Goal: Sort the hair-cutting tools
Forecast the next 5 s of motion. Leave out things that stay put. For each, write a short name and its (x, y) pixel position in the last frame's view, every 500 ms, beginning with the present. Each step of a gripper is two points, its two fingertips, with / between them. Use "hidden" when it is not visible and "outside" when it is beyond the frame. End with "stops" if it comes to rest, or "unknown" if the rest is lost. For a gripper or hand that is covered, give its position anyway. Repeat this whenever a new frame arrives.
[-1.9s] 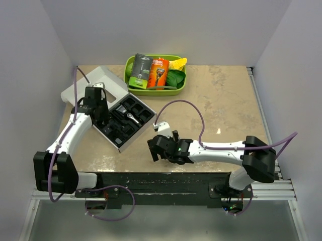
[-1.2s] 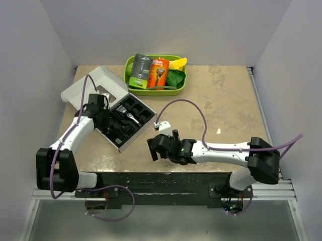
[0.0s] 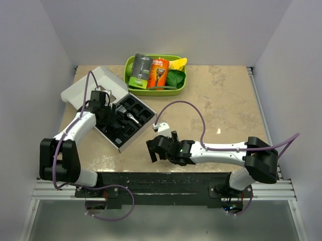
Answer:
robot's left gripper: (100, 121)/(113, 121) (97, 115)/(115, 114) (94, 125)/(111, 120) (75, 134)/(89, 121) (73, 137)/(81, 122) (78, 139)/(84, 125) (83, 130)/(83, 130) (86, 120)/(86, 120) (89, 117)/(89, 117) (90, 113)/(90, 113) (90, 108)/(90, 108)
robot's right gripper: (153, 153)/(169, 146) (152, 145)/(169, 139) (156, 113)/(173, 111) (149, 115)/(165, 112) (151, 121)/(167, 117) (150, 123)/(165, 119) (149, 124)/(164, 120) (149, 125)/(163, 121) (147, 127)/(162, 123) (144, 132)/(158, 127) (141, 138)/(155, 131)

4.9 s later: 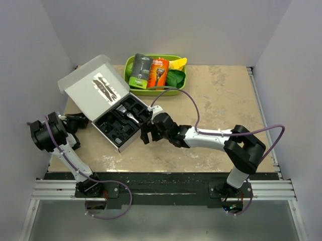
white hair clipper box: (108, 103) (118, 110) (121, 112) (120, 112) (120, 111) (120, 111) (120, 111) (120, 111) (116, 114) (116, 114) (121, 113)
robot's left gripper: (91, 110)/(91, 110) (87, 99)/(87, 99) (92, 101)/(92, 101) (88, 106)/(88, 106) (85, 121)/(85, 121) (97, 133)/(97, 133) (103, 140)/(103, 140) (104, 144)/(104, 144) (102, 146)/(102, 146) (103, 146)/(103, 146) (106, 143)/(106, 143)
robot's right gripper: (141, 137)/(155, 130) (145, 138)/(160, 132) (160, 124)/(178, 122) (164, 116)/(181, 115) (167, 108)/(184, 108) (162, 107)/(177, 107) (158, 102)/(173, 102) (155, 108)/(170, 106) (151, 116)/(166, 112) stops

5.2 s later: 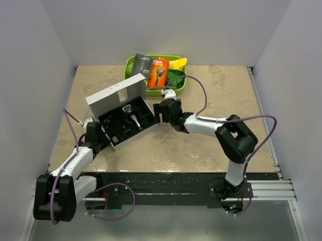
white hair clipper box: (123, 111) (136, 108) (150, 105) (158, 107) (160, 108) stops
robot's left gripper: (109, 142)/(109, 142) (120, 137)/(120, 137) (131, 128)/(131, 128) (134, 123)/(134, 123) (127, 119)/(127, 119) (106, 118)/(113, 115) (116, 111)/(117, 110) (123, 100)/(123, 100) (133, 97)/(133, 97) (133, 100)/(133, 100) (134, 106)/(134, 106)
robot's right gripper: (156, 117)/(171, 114) (167, 119)/(183, 116) (165, 128)/(180, 124) (169, 133)/(186, 128) (183, 126)/(201, 126) (199, 108)/(215, 114) (204, 105)/(207, 106) (198, 96)/(198, 96) (186, 98)/(186, 98) (185, 99)/(185, 99) (185, 102)/(185, 102)

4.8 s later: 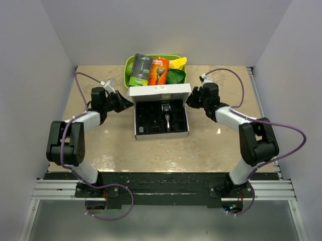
white hair clipper box: (160, 111) (160, 111) (160, 112) (161, 119) (162, 119) (162, 121) stops
robot's left gripper: (134, 104)/(134, 104) (134, 108)/(134, 108) (132, 108)/(132, 108) (126, 107)/(126, 107) (136, 94)/(136, 94) (140, 122)/(140, 122) (142, 125)/(142, 125) (134, 123)/(134, 123) (125, 134)/(130, 133) stops
robot's right gripper: (185, 101)/(185, 101) (186, 103)/(186, 103) (187, 104)/(187, 104) (198, 101)/(198, 101) (188, 96)/(188, 96) (183, 119)/(183, 119) (183, 124)/(183, 123) (194, 123)/(194, 123) (193, 130)/(202, 130) stops

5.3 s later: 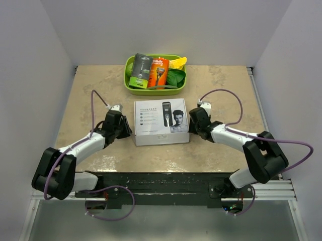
robot's left gripper: (127, 132)/(131, 131) (128, 132)/(132, 131) (128, 136)/(132, 135) (129, 136)/(133, 135) (129, 136)/(133, 135) (130, 139)/(133, 138) (130, 142)/(133, 141) (133, 144)/(136, 143) stops
robot's right gripper: (192, 127)/(200, 128) (190, 123)/(198, 124) (189, 126)/(197, 127) (188, 129)/(195, 129) (187, 135)/(194, 135) (185, 135)/(192, 136) (184, 134)/(190, 135) (189, 137)/(197, 138) (190, 138)/(198, 139) (187, 140)/(195, 140) (190, 140)/(198, 141)

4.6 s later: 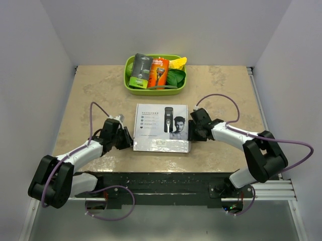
robot's left gripper: (133, 145)/(136, 144) (135, 145)/(137, 144) (140, 144)/(142, 143) (140, 144)/(142, 143) (140, 144)/(142, 143) (138, 144)/(140, 143) (136, 144)/(139, 143) (134, 145)/(137, 144) (133, 147)/(136, 146) (131, 142)/(134, 142) (133, 143)/(136, 143)
robot's right gripper: (187, 140)/(195, 140) (191, 139)/(200, 140) (197, 132)/(206, 134) (195, 136)/(203, 138) (194, 138)/(202, 140) (192, 141)/(200, 143) (191, 141)/(200, 143) (193, 140)/(202, 142) (196, 140)/(205, 142) (191, 139)/(199, 141) (188, 144)/(195, 145)

